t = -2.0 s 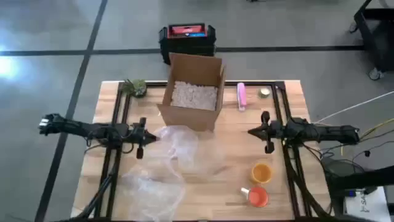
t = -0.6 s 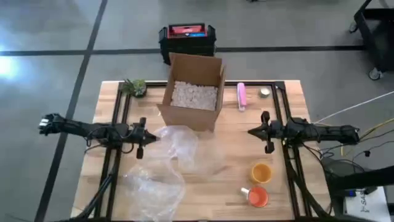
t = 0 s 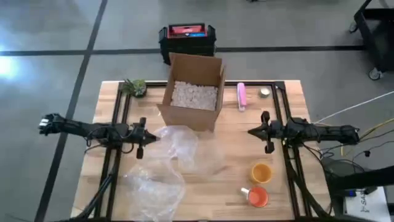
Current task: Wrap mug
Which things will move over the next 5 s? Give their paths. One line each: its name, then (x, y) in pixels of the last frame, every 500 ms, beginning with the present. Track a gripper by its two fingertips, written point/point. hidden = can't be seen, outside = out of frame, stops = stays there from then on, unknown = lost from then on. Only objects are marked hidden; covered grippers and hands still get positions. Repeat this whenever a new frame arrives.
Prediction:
left gripper: (159, 138)/(159, 139) (159, 138)/(159, 139) (158, 133)/(158, 134) (156, 128)/(156, 129) (150, 125)/(150, 126) (153, 131)/(153, 132) (163, 142)/(163, 144) (167, 146)/(166, 147) (166, 142)/(165, 144) (164, 139)/(164, 141) (166, 137)/(164, 142)
right gripper: (247, 131)/(247, 132) (247, 131)/(247, 132) (247, 131)/(247, 132) (247, 131)/(247, 132) (246, 131)/(246, 133) (238, 135)/(238, 136) (222, 142)/(222, 144) (213, 147)/(212, 151) (220, 146)/(219, 149) (227, 144)/(227, 146) (233, 142)/(233, 144)

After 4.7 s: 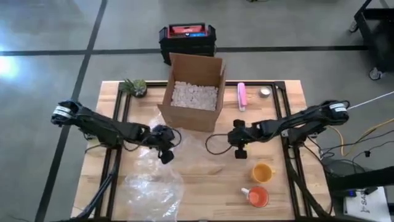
clear bubble wrap sheet: (188, 150) (192, 152) (195, 154) stops
left gripper: (164, 138)/(163, 140) (168, 137)/(165, 144) (185, 138)/(183, 147) (221, 145)/(221, 154) (245, 157)/(243, 167) (252, 164)/(248, 173) (253, 166)/(249, 175) (255, 169)/(250, 177) (255, 168)/(250, 174) (254, 163)/(251, 168) (248, 165)/(246, 169)
right gripper: (230, 144)/(230, 146) (235, 141)/(235, 143) (238, 136)/(237, 139) (241, 134)/(241, 138) (251, 135)/(250, 138) (256, 134)/(256, 137) (257, 134)/(257, 138) (257, 135)/(257, 138) (259, 136)/(259, 140) (261, 138)/(261, 142) (264, 148)/(266, 153)

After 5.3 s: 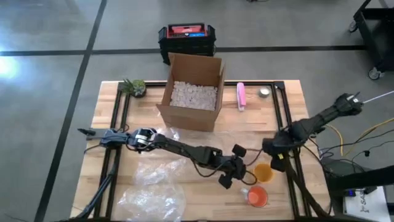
yellow mug: (263, 173) (261, 175) (254, 177) (252, 177) (251, 176) (251, 174) (251, 170) (247, 163) (224, 141) (202, 146) (200, 149)
left gripper: (244, 166)/(242, 170) (244, 166)/(242, 170) (245, 168)/(241, 174) (246, 169)/(243, 175) (248, 170)/(244, 176) (247, 170)/(244, 175) (245, 168)/(244, 171) (240, 163)/(239, 166) (220, 146)/(219, 149) (201, 152)/(200, 154) (199, 155)/(199, 157)
right gripper: (265, 155)/(269, 160) (264, 168)/(266, 171) (259, 168)/(260, 171) (257, 168)/(258, 170) (255, 167)/(256, 170) (255, 163)/(257, 167) (256, 157)/(258, 163) (257, 151)/(260, 158) (258, 147)/(259, 152) (250, 149)/(251, 152) (249, 155)/(251, 160)

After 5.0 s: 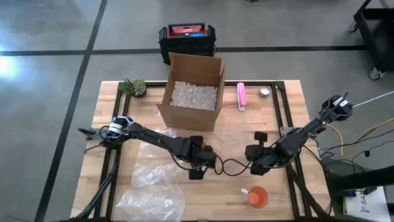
clear bubble wrap sheet: (195, 156) (195, 156) (195, 156) (195, 156) (195, 156) (194, 156) (189, 156) (181, 156) (179, 156) stops
left gripper: (199, 155)/(199, 157) (200, 149)/(199, 158) (180, 147)/(179, 157) (171, 149)/(167, 159) (180, 148)/(180, 152) (186, 149)/(187, 154) (191, 150)/(191, 154) (191, 147)/(191, 152) stops
right gripper: (249, 155)/(251, 160) (251, 152)/(252, 158) (252, 150)/(253, 156) (253, 149)/(254, 154) (251, 150)/(252, 153) (236, 154)/(237, 156) (217, 151)/(217, 152) (197, 152)/(197, 154) (192, 152)/(192, 154) (194, 152)/(194, 155) (203, 152)/(203, 156)

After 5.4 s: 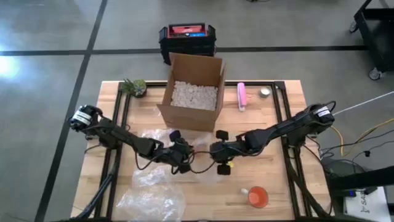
clear bubble wrap sheet: (175, 156) (171, 155) (171, 155) (170, 155) (169, 156) stops
left gripper: (193, 147)/(194, 152) (193, 147)/(193, 152) (193, 141)/(194, 147) (198, 145)/(198, 151) (196, 147)/(196, 150) (194, 144)/(194, 150) (196, 146)/(196, 150) (195, 147)/(195, 149) (187, 146)/(187, 149) (190, 142)/(190, 148) (183, 133)/(187, 138)
right gripper: (211, 152)/(211, 157) (201, 148)/(201, 150) (201, 148)/(201, 150) (200, 148)/(200, 151) (197, 147)/(197, 153) (195, 147)/(195, 150) (196, 146)/(196, 149) (193, 144)/(193, 151) (187, 146)/(187, 150) (191, 147)/(191, 150) (191, 147)/(191, 150)

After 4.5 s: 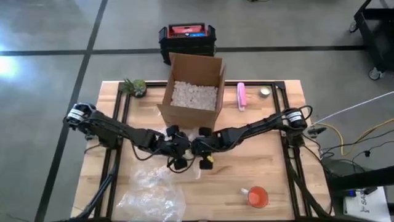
left gripper: (190, 142)/(190, 148) (183, 133)/(187, 138) (193, 142)/(195, 148) (193, 144)/(195, 147) (194, 144)/(195, 147) (193, 143)/(195, 147) (192, 140)/(195, 147) (192, 142)/(193, 147) (192, 144)/(193, 149) (193, 148)/(194, 152) (195, 151)/(195, 154)

